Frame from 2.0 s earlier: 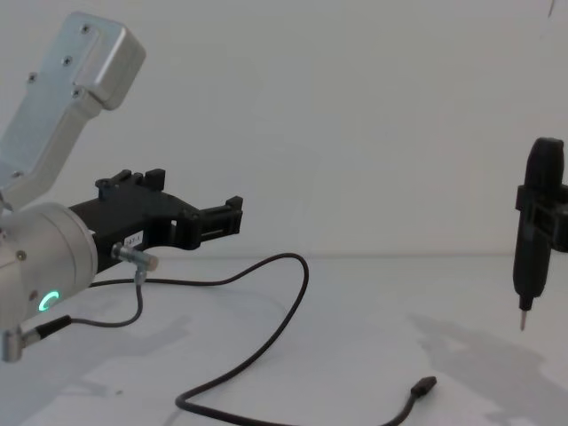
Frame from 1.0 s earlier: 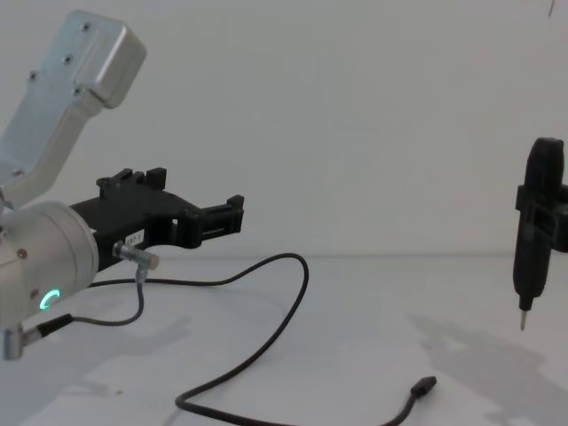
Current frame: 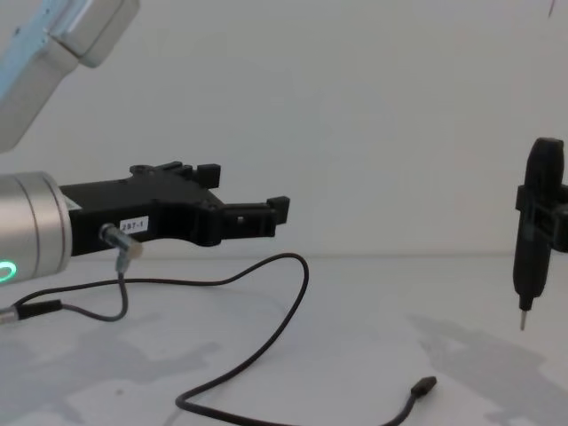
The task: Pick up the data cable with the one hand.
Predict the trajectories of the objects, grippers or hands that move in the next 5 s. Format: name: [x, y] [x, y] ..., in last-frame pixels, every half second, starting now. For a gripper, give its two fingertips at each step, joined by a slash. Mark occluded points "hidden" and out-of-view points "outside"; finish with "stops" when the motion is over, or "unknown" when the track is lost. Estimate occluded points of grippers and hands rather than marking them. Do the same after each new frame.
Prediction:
black data cable: [263, 348] [263, 348] [263, 348] [263, 348] [263, 348] [262, 348] [262, 348] [260, 346] [254, 340] [250, 327] [251, 299]
black voltage tester pen: [537, 225] [537, 225] [537, 225] [537, 225] [537, 225] [537, 225] [537, 225] [537, 225] [537, 225] [543, 210] [552, 173]
left gripper: [213, 175]/[282, 209] [233, 204]/[291, 253] [253, 234]/[301, 298] [272, 266]/[314, 342] [290, 303]/[334, 386] [307, 334]/[351, 410] [322, 361]/[367, 420] [334, 382]/[370, 423] [340, 394]/[353, 414] [353, 366]/[356, 378] [379, 294]/[382, 306]
right gripper: [521, 199]/[548, 193] [521, 199]/[548, 193] [521, 199]/[548, 193] [521, 199]/[548, 193] [521, 199]/[548, 193] [521, 199]/[548, 193] [521, 199]/[548, 193] [521, 199]/[548, 193] [521, 199]/[548, 193] [528, 184]/[555, 179] [541, 146]/[565, 143]

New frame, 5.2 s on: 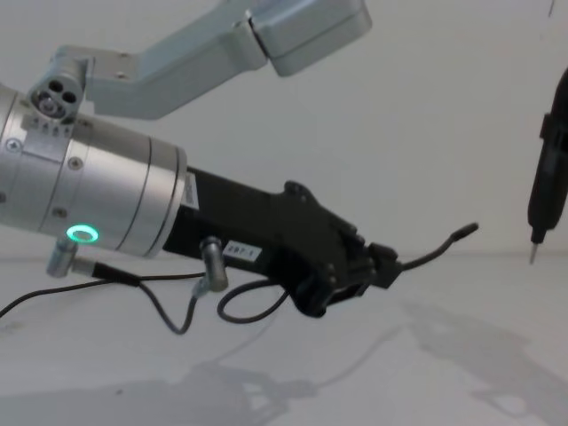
black data cable: [253, 285] [264, 264] [267, 259] stops
black voltage tester pen: [556, 155] [562, 92] [566, 62] [561, 67] [552, 66] [545, 64] [540, 63] [537, 63] [543, 59] [552, 54] [548, 62]
left gripper: [391, 261]/[395, 272] [407, 225]/[411, 236] [413, 215]/[416, 226] [414, 211]/[418, 224] stops
right gripper: [546, 127]/[566, 125] [554, 57]/[566, 60] outside [561, 17]/[566, 27] [553, 14]/[566, 25] [548, 11]/[566, 22] [545, 10]/[566, 21] [543, 9]/[566, 21] [548, 5]/[566, 17] [557, 3]/[566, 14] [553, 10]/[566, 22]

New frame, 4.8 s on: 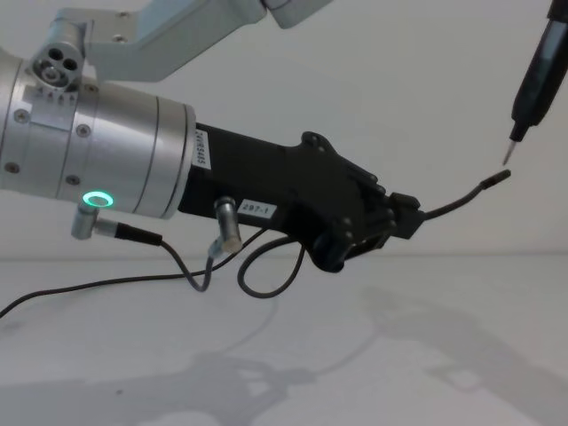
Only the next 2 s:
black voltage tester pen: [548, 60] [548, 66] [550, 69] [548, 73] [548, 75]
right gripper: [553, 8]/[566, 20] [554, 13]/[566, 25] [555, 16]/[566, 28] stops

